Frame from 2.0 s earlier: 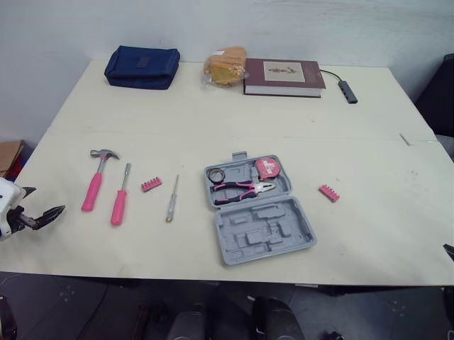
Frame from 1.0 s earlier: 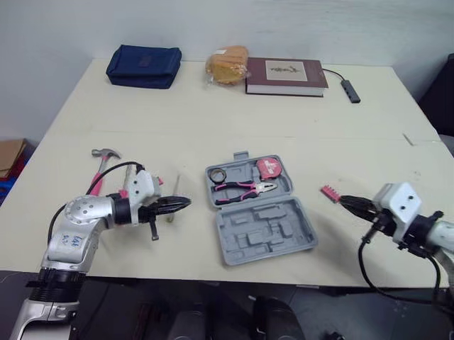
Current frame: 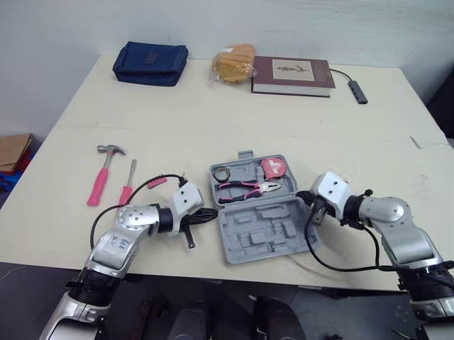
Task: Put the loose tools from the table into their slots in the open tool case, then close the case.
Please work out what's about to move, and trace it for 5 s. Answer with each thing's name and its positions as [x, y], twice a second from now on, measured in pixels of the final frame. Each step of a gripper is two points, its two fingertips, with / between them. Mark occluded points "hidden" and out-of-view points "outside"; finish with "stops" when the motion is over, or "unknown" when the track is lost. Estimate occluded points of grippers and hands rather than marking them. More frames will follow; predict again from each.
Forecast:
grey tool case: [261, 208] [253, 211] [250, 213] [249, 213] [244, 212] [244, 212] [248, 213] [251, 213] stops
clear tester screwdriver: [179, 196] hidden [177, 198] [176, 199] [173, 200] [171, 199] [173, 197] [175, 195] [201, 173] [235, 194] [246, 213]
pink bit holder: hidden [333, 193] [335, 194] [335, 195] [330, 193] [330, 192] [334, 194] [338, 196] stops
left gripper: [217, 211]/[218, 214] [214, 205]/[215, 207] [193, 199]/[193, 201] [86, 200]/[87, 202] [41, 193]/[60, 203] [73, 189]/[98, 202] [120, 191]/[135, 200] [166, 194]/[172, 198] [197, 175]/[201, 181] [230, 194]/[232, 199] [240, 212]/[242, 216]
right gripper: [297, 193]/[296, 195] [289, 202]/[288, 204] [304, 204]/[303, 207] [387, 210]/[367, 230] [421, 212]/[392, 243] [401, 207]/[374, 239] [374, 199]/[350, 234] [347, 191]/[326, 228] [349, 196]/[326, 232] [358, 206]/[333, 241] [361, 211]/[335, 246]

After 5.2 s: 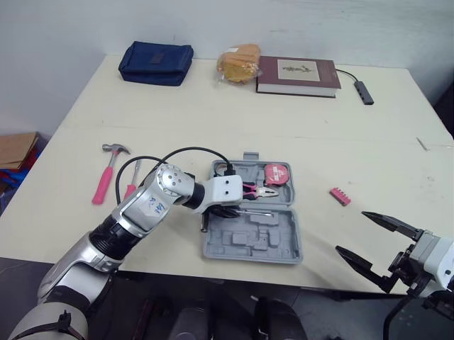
grey tool case: [253, 211] [253, 211] [253, 211] [253, 211] [251, 210] [250, 209] [247, 208] stops
clear tester screwdriver: [243, 212] [244, 212] [244, 212] [245, 213] [241, 213] [240, 210] [237, 211] [234, 211] stops
pink-handled hammer: [108, 173] [108, 173] [108, 173] [108, 173] [107, 174] [104, 174] [99, 176] [96, 178] [92, 181] [95, 179] [97, 178]
pink bit holder: hidden hidden hidden [161, 180] [160, 181] hidden [153, 183] [151, 185] [148, 186] [150, 184] [151, 183]
pink bit holder: [340, 196] [340, 196] [340, 196] [341, 197] [338, 195] [337, 195] [332, 193] [328, 192] stops
left gripper: [238, 211]/[240, 215] [247, 207]/[249, 211] [259, 203]/[260, 206] [248, 208]/[249, 211] [247, 207]/[247, 210] [215, 185]/[220, 193] [63, 170]/[85, 186] [18, 197]/[20, 202] [54, 183]/[79, 188] [84, 178]/[101, 182] [100, 175]/[106, 178]
right gripper: [361, 212]/[336, 246] [360, 213]/[335, 247] [358, 214]/[333, 249] [358, 217]/[334, 251] [363, 216]/[337, 250] [393, 215]/[366, 248] [453, 220]/[431, 248] outside [385, 196]/[357, 232] [337, 179]/[311, 221] [313, 170]/[290, 216]

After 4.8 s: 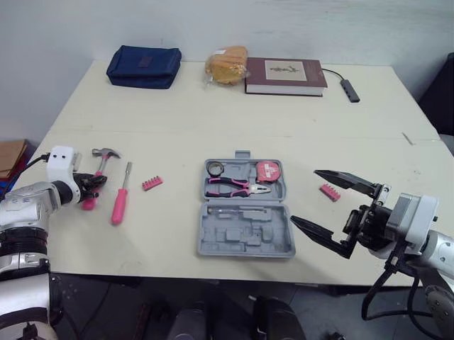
pink-handled hammer: [98, 178] [131, 167] [211, 177] [249, 218] [246, 221] [247, 221] [247, 222] [248, 222] [248, 225] [249, 227] [243, 227]
left gripper: [101, 176]/[107, 178] [132, 164]/[137, 170] [208, 172]/[212, 184] [248, 212]/[249, 225] [246, 210]/[247, 225] [249, 204]/[249, 221] [249, 211]/[249, 218] [250, 216]/[251, 220] [254, 221]/[255, 225] [245, 213]/[245, 219] [123, 181]/[140, 206]
right gripper: [314, 171]/[290, 217] [323, 169]/[300, 214] [344, 188]/[321, 230] [354, 217]/[328, 256] [354, 215]/[326, 253] [354, 215]/[327, 252] [357, 218]/[329, 254] [357, 217]/[329, 253] [360, 219]/[331, 253] [380, 229]/[348, 263] [426, 238]/[389, 270]

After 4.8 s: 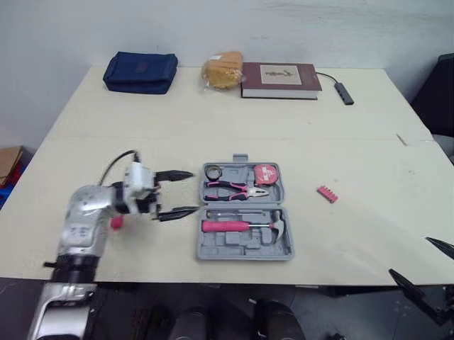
clear tester screwdriver: [234, 214] [233, 214] [231, 212] [229, 213] [230, 213] [230, 212] [232, 212] [235, 211] [238, 210] [239, 209] [240, 207]
pink bit holder: hidden [148, 188] [146, 187] [144, 188] [145, 187] [144, 185] [152, 180] [182, 207] [212, 234] [218, 232] [219, 230]
left gripper: [194, 174]/[199, 208] [18, 192]/[52, 203] [65, 170]/[92, 188] [126, 172]/[141, 193] [137, 175]/[150, 196] [141, 180]/[147, 190] [149, 177]/[153, 186] [178, 202]/[182, 212] [208, 228]/[211, 240] [216, 227]/[218, 238] [224, 209]/[224, 233]
right gripper: [426, 238]/[389, 270] outside [447, 239]/[410, 264] [352, 210]/[326, 248] [323, 188]/[300, 231] [317, 177]/[295, 221] [318, 176]/[296, 220] [317, 193]/[298, 236] [318, 209]/[300, 251] [320, 209]/[302, 251] [321, 210]/[303, 252]

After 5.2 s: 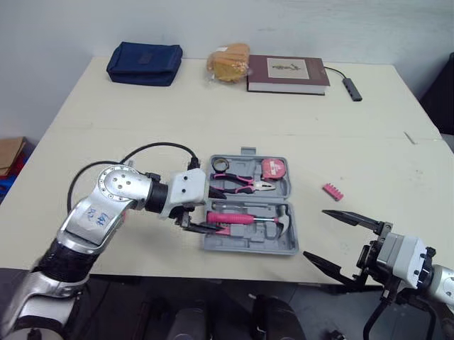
grey tool case: [250, 204] [250, 204] [249, 204] [248, 205] [245, 205] stops
clear tester screwdriver: [240, 207] [240, 207] [239, 207] [238, 208] [235, 208] stops
pink-handled hammer: [249, 220] [249, 220] [248, 220] [246, 220] [244, 220] stops
pink bit holder: [333, 192] [333, 192] [332, 192] [331, 192] [327, 190] [323, 189] [321, 189] [323, 189] [326, 190] [308, 199] [276, 215]
left gripper: [227, 198]/[226, 229] [220, 222]/[221, 225] [221, 211]/[221, 216] [217, 199]/[217, 207] [186, 183]/[193, 198] [155, 166]/[169, 188] [148, 160]/[163, 189] [177, 170]/[186, 204] [206, 181]/[208, 220] [217, 193]/[213, 235] [217, 206]/[207, 250]
right gripper: [321, 211]/[303, 252] [324, 210]/[304, 250] [349, 214]/[324, 251] [373, 215]/[343, 248] [389, 206]/[357, 232] [405, 196]/[371, 216] [403, 189]/[370, 206] [375, 187]/[347, 203] [347, 184]/[324, 200] [315, 192]/[300, 207] [280, 208]/[275, 222]

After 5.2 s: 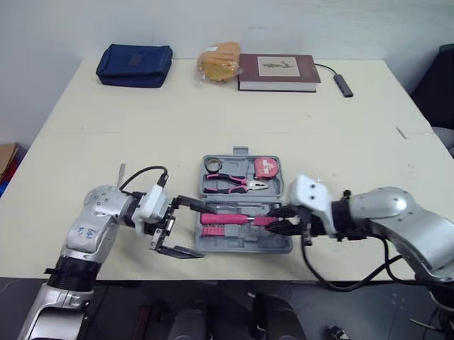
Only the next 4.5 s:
pink bit holder: [264, 221] [258, 224] [253, 227] [248, 230] [247, 231] [247, 231] stops
left gripper: [216, 211]/[205, 256] [213, 211]/[204, 254] [210, 211]/[203, 253] [208, 212]/[202, 252] [209, 213]/[204, 253] [210, 214]/[204, 254] [210, 213]/[204, 253] [202, 208]/[198, 247] [146, 195]/[153, 226] [41, 202]/[69, 217]
right gripper: [267, 214]/[265, 227] [261, 217]/[259, 230] [255, 219]/[253, 233] [249, 222]/[248, 237] [246, 221]/[245, 240] [248, 218]/[247, 244] [250, 222]/[250, 241] [259, 228]/[258, 232] [321, 228]/[320, 231] [443, 261]/[441, 263]

